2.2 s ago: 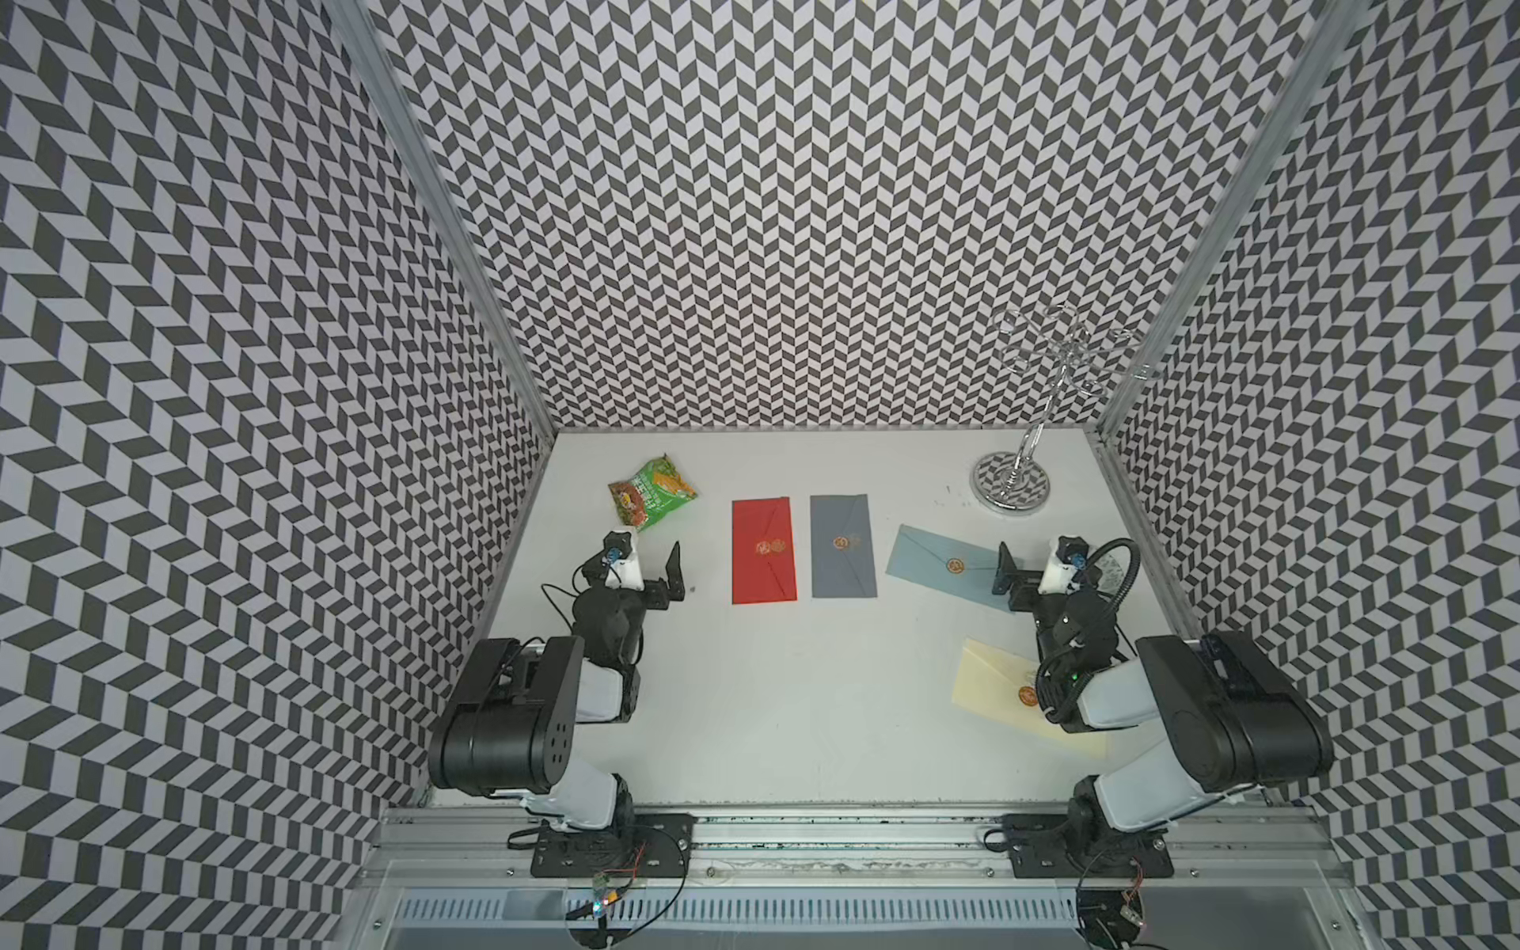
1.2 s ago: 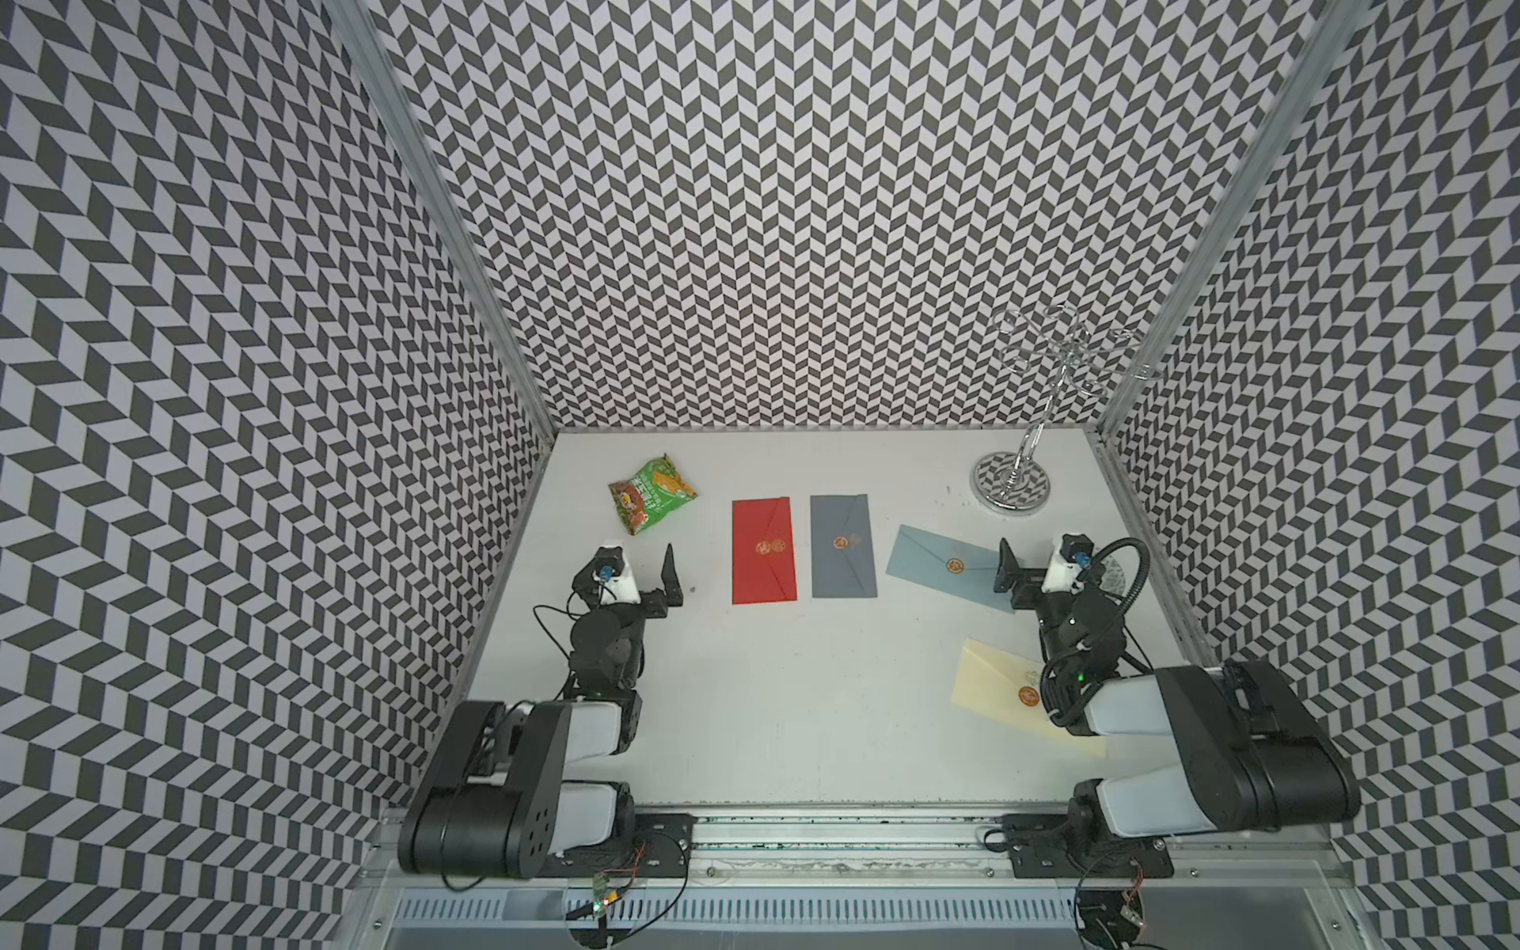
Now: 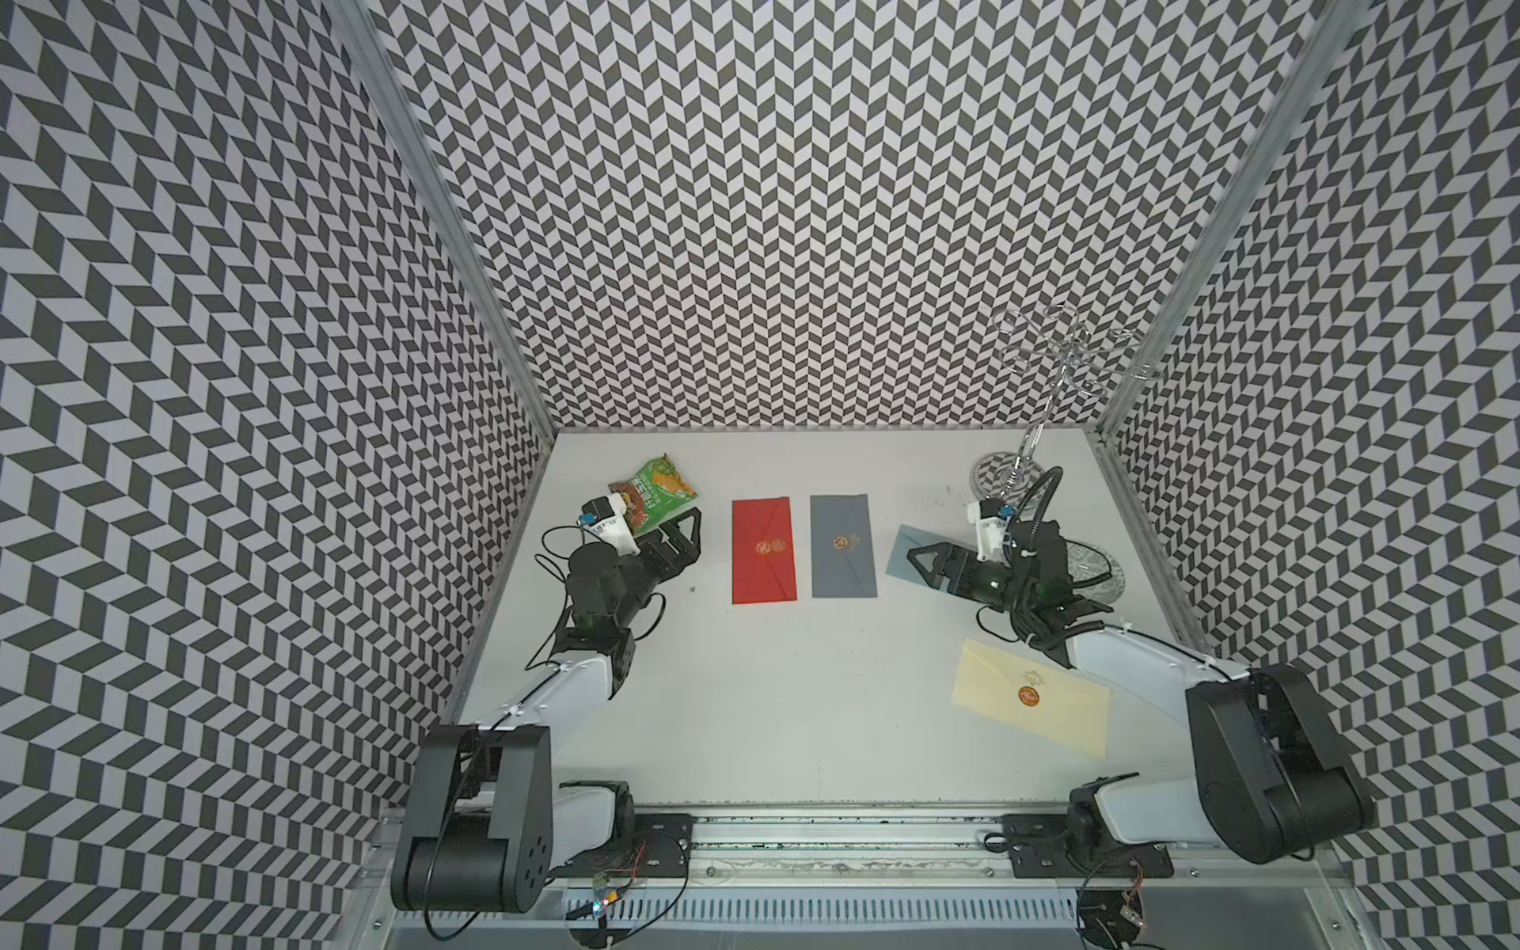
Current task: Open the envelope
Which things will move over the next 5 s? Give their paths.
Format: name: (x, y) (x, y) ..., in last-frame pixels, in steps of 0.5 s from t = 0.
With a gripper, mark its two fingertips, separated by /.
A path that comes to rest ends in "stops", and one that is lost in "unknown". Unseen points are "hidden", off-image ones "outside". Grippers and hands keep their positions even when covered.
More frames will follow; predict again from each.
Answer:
cream envelope with wax seal: (1031, 698) (1031, 698) (1031, 698) (1029, 700) (981, 685) (941, 691) (919, 695) (902, 698) (885, 700) (877, 701) (890, 684)
robot's left gripper: (663, 531)/(699, 512) (753, 563)/(790, 560) (766, 583)/(805, 587) (765, 579)/(804, 585) (765, 579)/(804, 585) (765, 582)/(804, 590) (765, 585)/(802, 595) (762, 584)/(800, 594) (752, 587)/(791, 595) (722, 586)/(766, 585) (718, 589)/(763, 586)
robot's right gripper: (909, 554)/(938, 563) (960, 597)/(1002, 622) (971, 624)/(1015, 651) (982, 634)/(1028, 666) (939, 635)/(978, 662) (892, 641)/(936, 657) (897, 683)/(941, 693) (860, 696)/(900, 702) (836, 715)/(869, 702) (806, 755)/(840, 731) (795, 687)/(833, 675)

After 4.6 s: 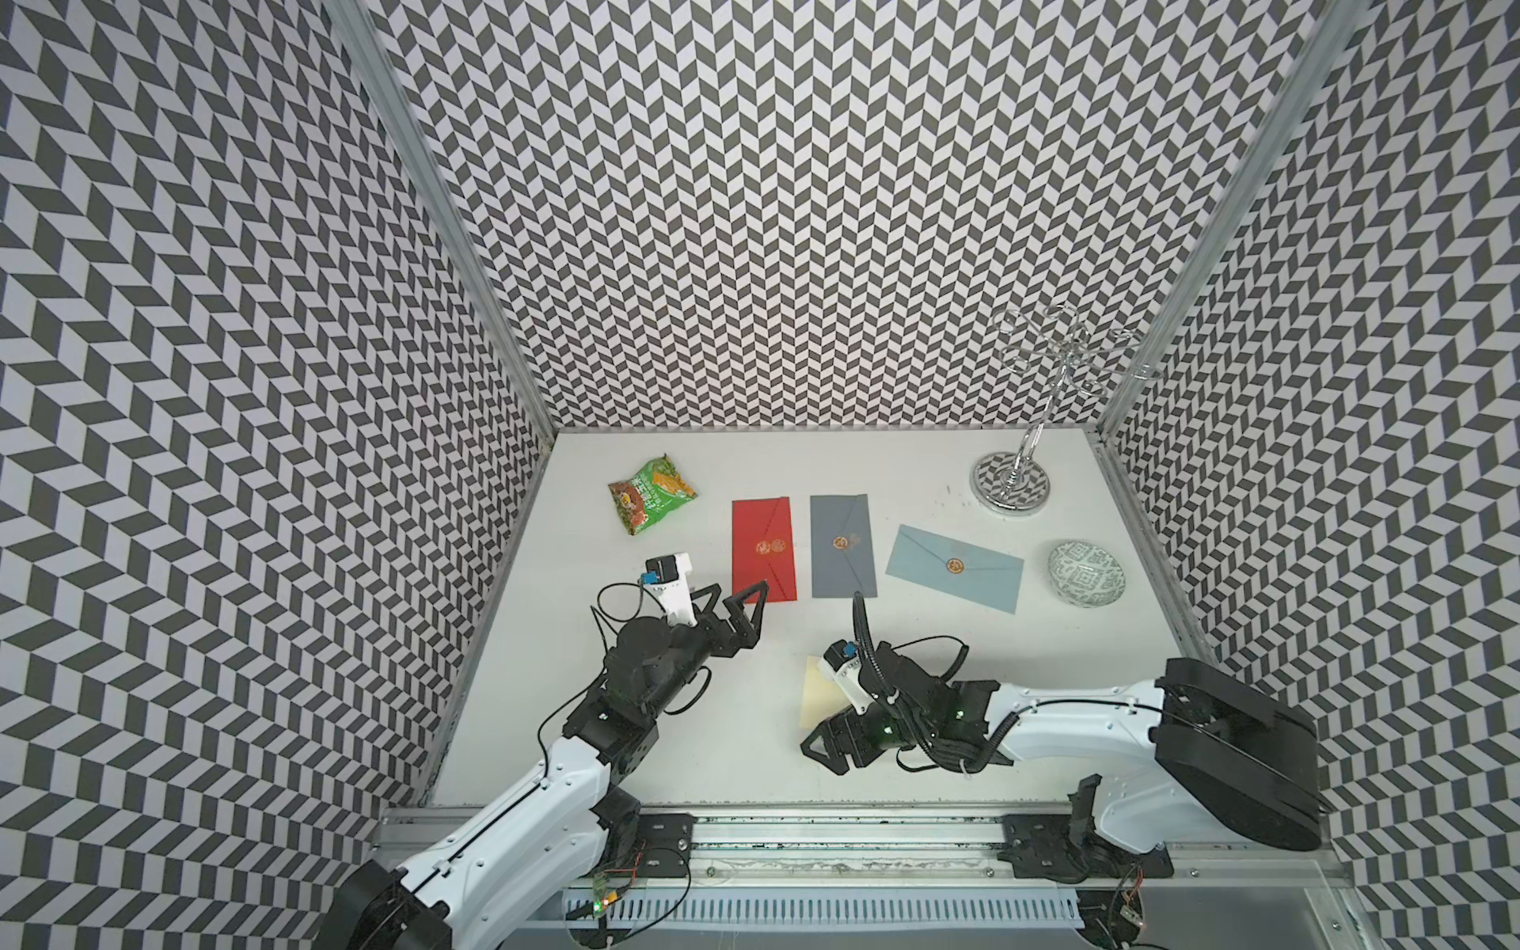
cream envelope with wax seal: (876, 701) (893, 679) (891, 672) (887, 676) (860, 690) (834, 703) stops
robot's left gripper: (720, 587)/(765, 585) (723, 592)/(767, 591) (747, 597)/(786, 600) (780, 625)/(813, 631) (799, 654)/(827, 660) (800, 657)/(826, 661) (780, 669)/(808, 672) (775, 672)/(802, 674) (792, 697)/(817, 702) stops
robot's right gripper: (803, 749)/(838, 726) (805, 675)/(844, 664) (913, 630)/(953, 641) (886, 652)/(918, 658) (847, 704)/(877, 698) (862, 697)/(895, 695) (873, 700)/(908, 701) (883, 706)/(912, 707) (873, 714)/(897, 713) (862, 715)/(884, 714) (863, 715)/(883, 718)

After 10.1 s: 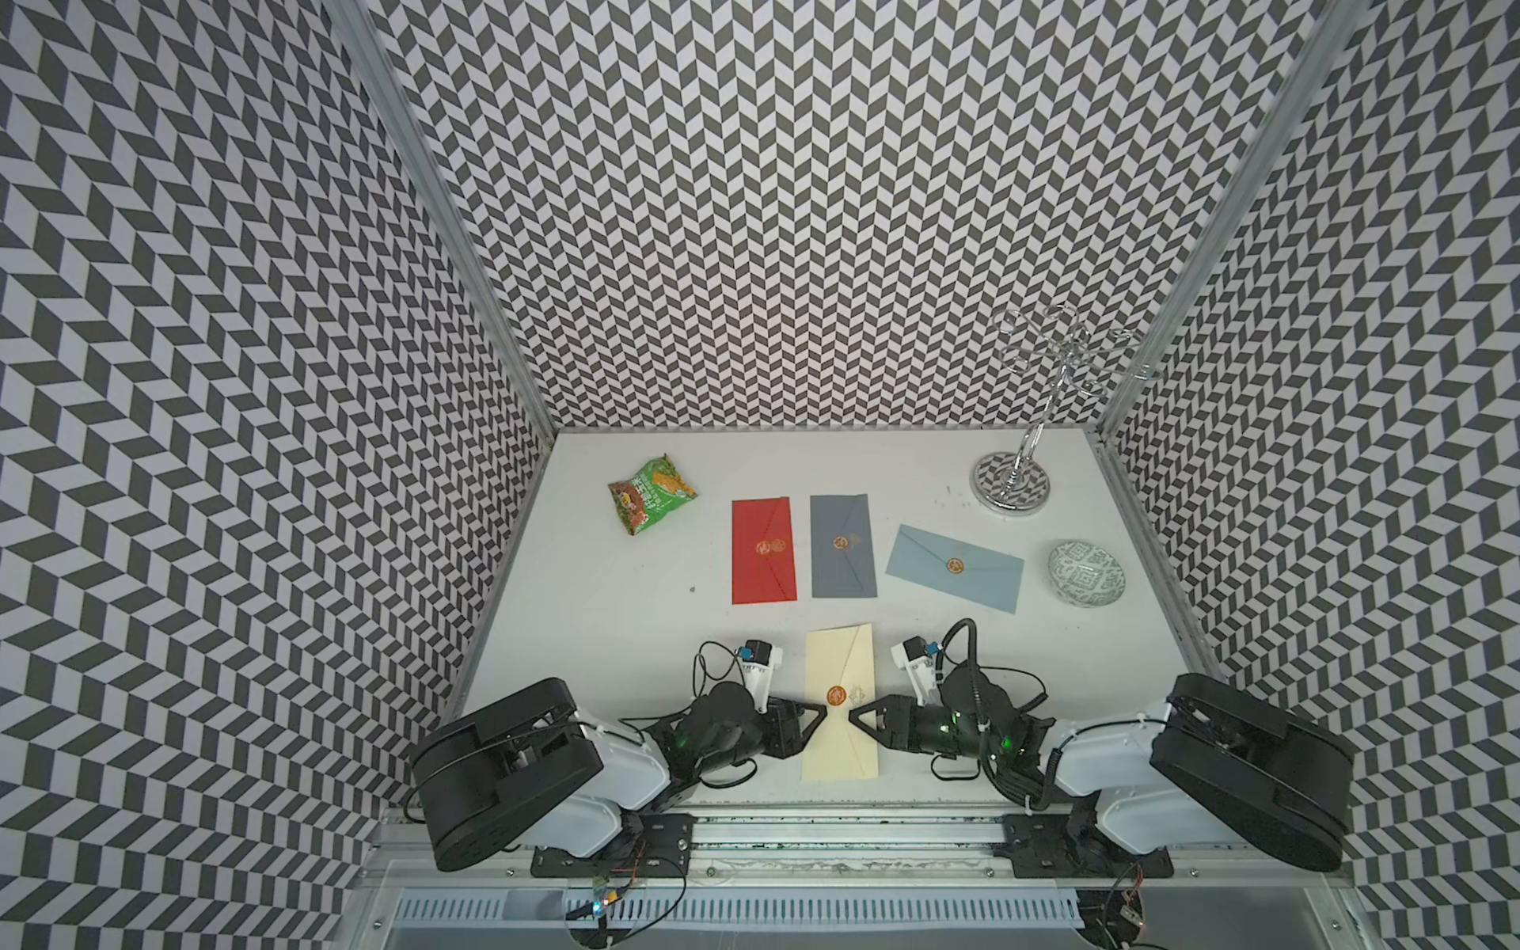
cream envelope with wax seal: (841, 703) (836, 703) (838, 701) (842, 691) (847, 681) (854, 674) (854, 676) (842, 690) (835, 703) (834, 703) (834, 674)
robot's left gripper: (805, 710)/(826, 713) (805, 709)/(826, 712) (801, 703)/(822, 707) (791, 677)/(812, 682) (770, 661)/(793, 666) (764, 663)/(790, 667) (758, 662)/(787, 666) (788, 652)/(807, 665) (806, 654)/(814, 665) (811, 660)/(812, 661) (802, 644)/(803, 645)
robot's right gripper: (849, 719)/(858, 721) (850, 721)/(856, 722) (858, 722)/(859, 723) (860, 713)/(861, 713) (867, 705)/(868, 705) (876, 699)/(877, 699) (877, 697)/(878, 697) (867, 719)/(867, 718) (863, 731)/(863, 730) (863, 728)/(864, 726) (884, 688)/(903, 681)

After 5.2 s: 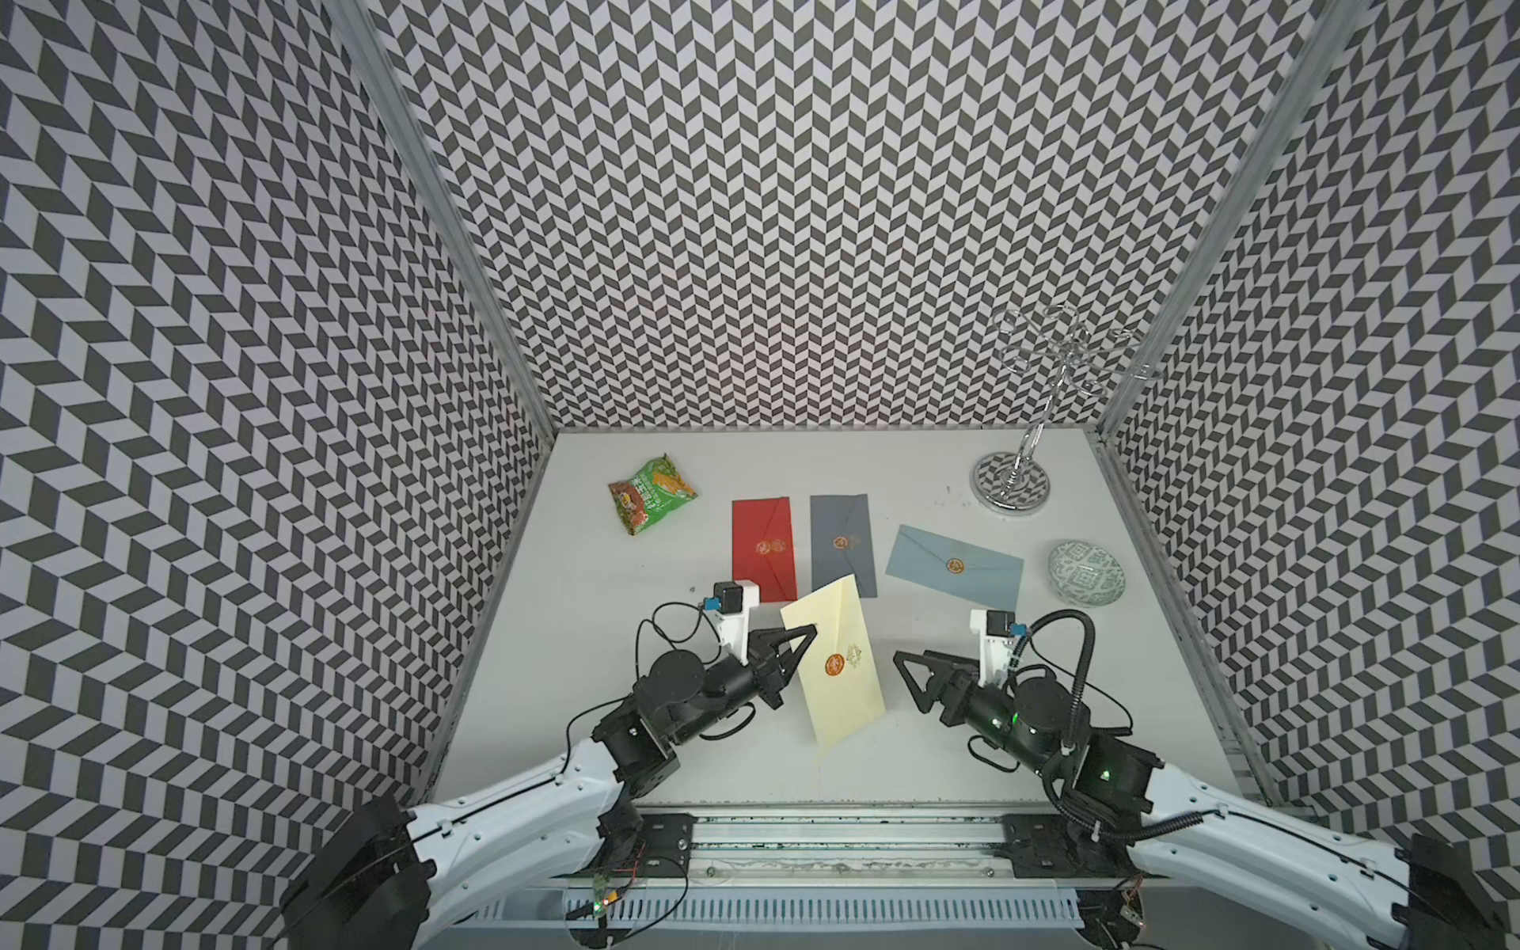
robot's left gripper: (814, 629)/(815, 630) (845, 618)/(847, 619) (826, 634)/(828, 634) (815, 650)/(816, 651) stops
robot's right gripper: (895, 657)/(923, 656) (890, 605)/(928, 612) (870, 638)/(902, 634) (838, 653)/(871, 647) (832, 658)/(868, 651) (824, 644)/(870, 641) (821, 647)/(871, 645) (827, 643)/(877, 642) stops

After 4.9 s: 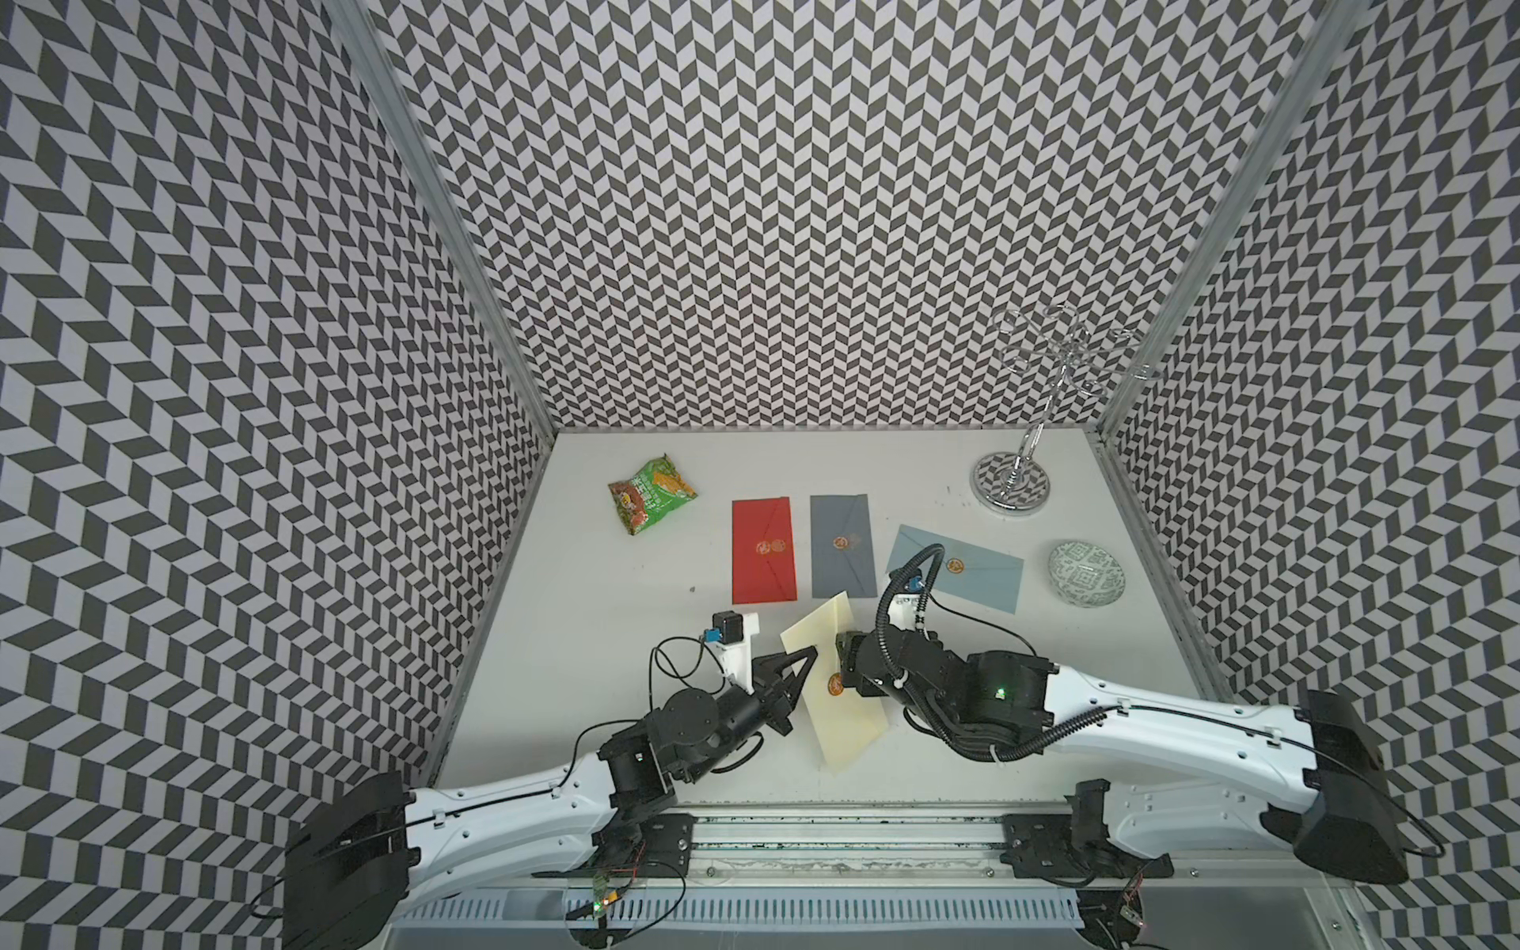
cream envelope with wax seal: (834, 679) (829, 682) (831, 682) (822, 675) (813, 668) (807, 664) (816, 672) (806, 672) stops
robot's left gripper: (815, 651)/(816, 651) (817, 653)/(818, 654) (817, 653)/(818, 653) (816, 651)/(817, 651) (790, 626)/(791, 626) (772, 631)/(772, 632) (776, 635)/(777, 635) (769, 635)/(770, 635) stops
robot's right gripper: (839, 637)/(891, 637) (836, 641)/(891, 640) (845, 636)/(900, 638) (851, 635)/(906, 636) (886, 672)/(923, 643) (850, 717)/(882, 663) (891, 673)/(912, 646) (877, 703)/(900, 655) (848, 702)/(876, 655) (866, 679)/(879, 660) (866, 677)/(875, 663)

